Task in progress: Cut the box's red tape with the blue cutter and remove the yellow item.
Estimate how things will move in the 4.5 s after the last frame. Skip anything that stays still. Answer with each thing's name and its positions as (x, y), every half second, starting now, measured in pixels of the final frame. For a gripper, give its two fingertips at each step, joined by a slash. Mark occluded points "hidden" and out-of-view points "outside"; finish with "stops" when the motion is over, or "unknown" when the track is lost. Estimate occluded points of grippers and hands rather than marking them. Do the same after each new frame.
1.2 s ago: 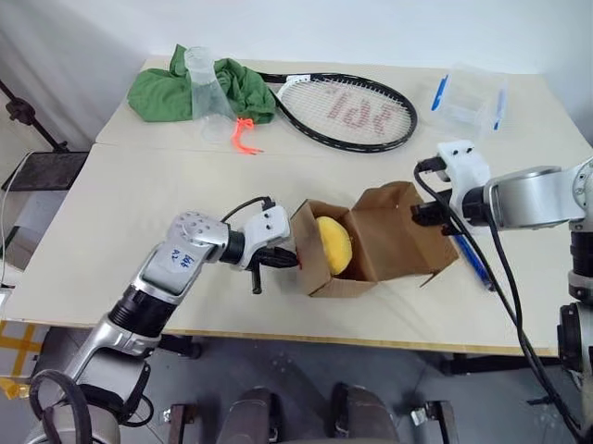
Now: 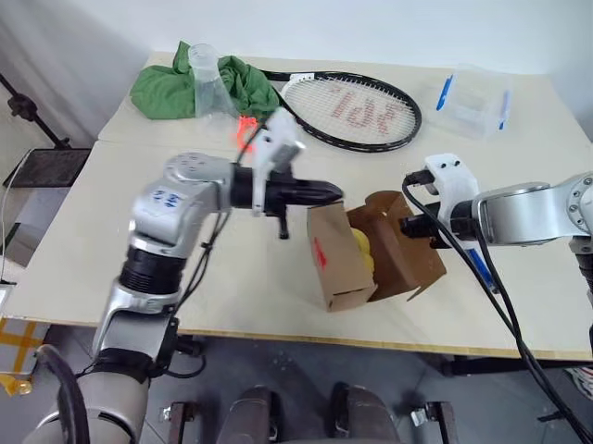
brown cardboard box: (372, 250) (371, 247) (371, 245) (368, 251) (361, 254) (369, 252) (378, 249) (380, 258) (379, 243) (370, 229)
yellow plush toy: (353, 254) (347, 252) (339, 251) (327, 251) (325, 251) (326, 251) (327, 252) (328, 257) (345, 224) (301, 185)
left gripper: (343, 195)/(340, 191) (336, 233)/(334, 228) (315, 251)/(313, 246) (306, 264)/(305, 259) (301, 263)/(300, 258) (308, 245)/(303, 222) (323, 243)/(320, 202) (336, 265)/(340, 239) (348, 218)/(345, 205) (305, 178)/(298, 167)
right gripper: (401, 228)/(400, 221) (401, 225)/(400, 218) (402, 223)/(401, 216) (403, 231)/(402, 225) (392, 243)/(393, 238) (403, 244)/(421, 228) (420, 241)/(453, 212) (420, 245)/(453, 214) (414, 247)/(446, 214) (407, 240)/(434, 202)

